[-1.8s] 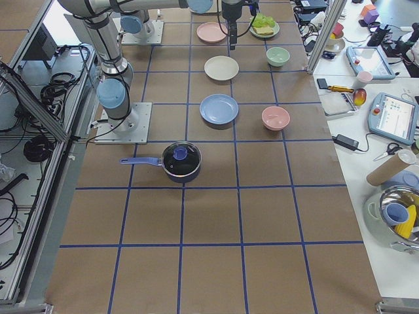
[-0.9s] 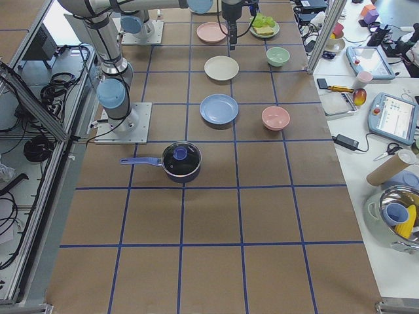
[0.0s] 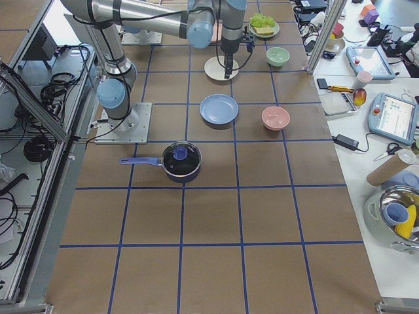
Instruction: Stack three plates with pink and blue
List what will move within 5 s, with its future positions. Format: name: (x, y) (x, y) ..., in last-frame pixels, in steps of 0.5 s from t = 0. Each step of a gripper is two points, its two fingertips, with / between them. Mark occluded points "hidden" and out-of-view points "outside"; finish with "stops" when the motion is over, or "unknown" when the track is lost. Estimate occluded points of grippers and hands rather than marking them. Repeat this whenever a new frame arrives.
blue plate: (219, 109) (219, 109) (219, 109) (219, 109) (219, 109) (220, 107) (226, 104) (230, 101) stops
pink plate: (212, 32) (212, 32) (212, 32) (212, 32) (212, 32) (212, 32) (213, 31) (214, 30) (217, 29) (219, 29) (222, 29)
left gripper: (227, 78)/(228, 75) (224, 98)/(225, 95) (221, 118)/(222, 114) (220, 125)/(220, 121) (219, 126)/(220, 122) (221, 125)/(222, 121) (227, 121)/(228, 118) (232, 117)/(232, 115) (233, 115)/(233, 113) stops
right gripper: outside outside (216, 39)/(217, 35) (216, 40)/(217, 36) (217, 41)/(217, 38) (216, 42)/(217, 39) (216, 41)/(216, 39) (216, 40)/(217, 38) (218, 38)/(219, 36) (222, 39)/(223, 37) (225, 40)/(227, 38)

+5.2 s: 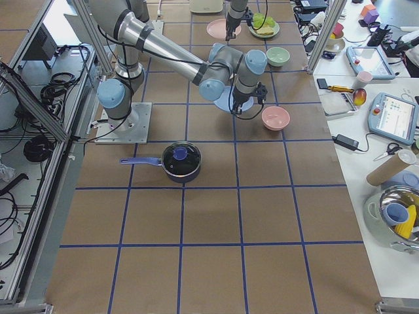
blue plate: (233, 99) (233, 99) (233, 99) (233, 99) (232, 99) (232, 99) (232, 99) (232, 99) (229, 93) (228, 85) (227, 68)
pink plate: (223, 29) (225, 40) (226, 51) (224, 54) hidden hidden hidden hidden hidden hidden (221, 67)
left gripper: (236, 114)/(236, 113) (236, 114)/(236, 113) (236, 114)/(236, 113) (235, 114)/(235, 113) (234, 114)/(235, 113) (234, 114)/(235, 113) (234, 114)/(234, 113) (234, 114)/(234, 113) (231, 108)/(231, 106) (228, 98)/(228, 96) (224, 79)/(224, 77)
right gripper: (227, 41)/(228, 39) (230, 51)/(231, 49) (232, 62)/(233, 60) (235, 65)/(236, 63) (236, 68)/(237, 66) (237, 71)/(238, 69) (238, 73)/(238, 70) (238, 72)/(239, 69) (245, 53)/(246, 50) (251, 36)/(253, 34) (256, 25)/(257, 23)

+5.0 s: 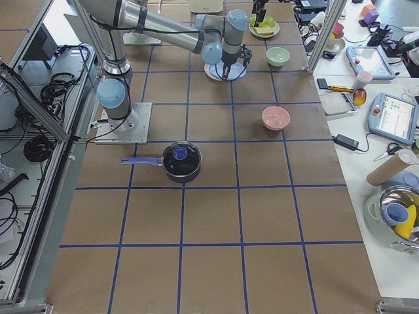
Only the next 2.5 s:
left gripper: (224, 79)/(225, 77) (223, 75)/(223, 73) (221, 71)/(222, 69) (224, 70)/(225, 68) (230, 70)/(231, 68) (235, 71)/(236, 69)
right gripper: (256, 26)/(257, 24) (252, 18)/(253, 16) (248, 10)/(249, 8) outside outside outside

